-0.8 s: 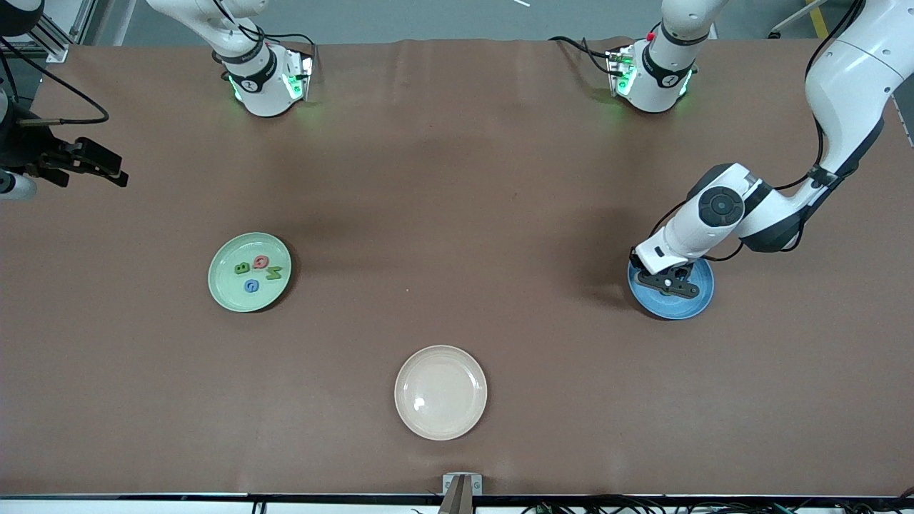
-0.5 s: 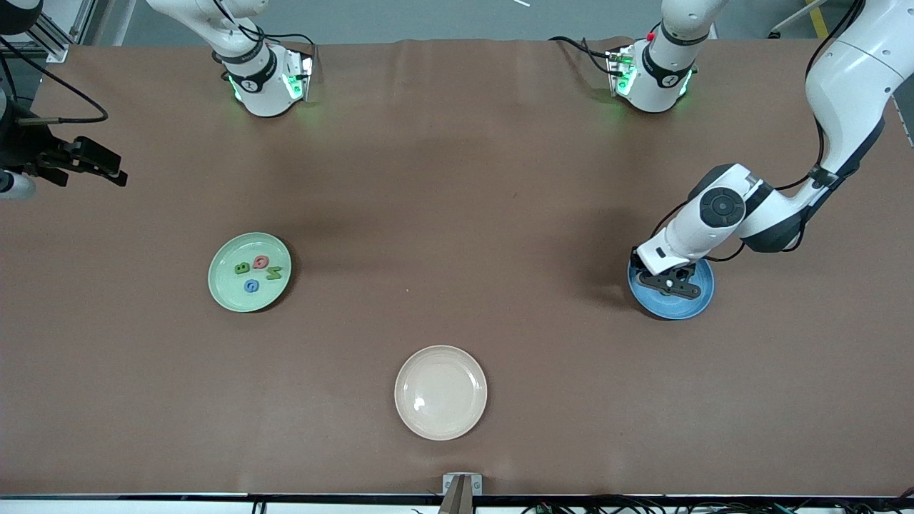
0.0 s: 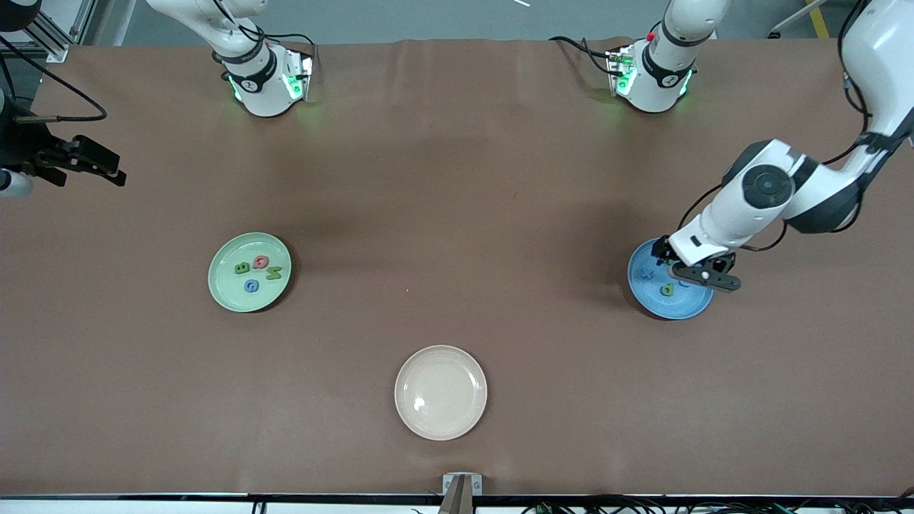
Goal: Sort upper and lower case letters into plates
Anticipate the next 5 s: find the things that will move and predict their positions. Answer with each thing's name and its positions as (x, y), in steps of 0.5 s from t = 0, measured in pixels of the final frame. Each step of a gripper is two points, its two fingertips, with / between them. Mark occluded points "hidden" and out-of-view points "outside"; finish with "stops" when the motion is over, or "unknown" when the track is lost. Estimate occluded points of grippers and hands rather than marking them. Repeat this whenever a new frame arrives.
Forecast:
robot's left gripper: (660, 263)/(700, 273) (691, 242)/(738, 250) (711, 246)/(761, 257) (743, 244)/(794, 255) (753, 236)/(809, 246) (770, 238)/(827, 247) (774, 236)/(831, 244) (777, 234)/(835, 243) (777, 237)/(836, 245) (772, 243)/(831, 249) (768, 237)/(827, 242)

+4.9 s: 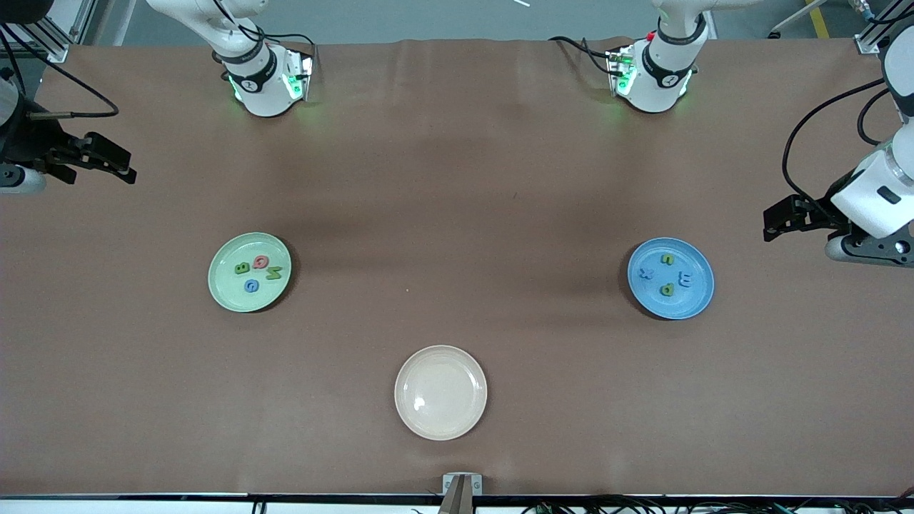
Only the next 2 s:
robot's left gripper: (768, 237)/(827, 243) (769, 237)/(828, 242) (782, 236)/(843, 240) (780, 221)/(840, 220) (800, 205)/(864, 205)

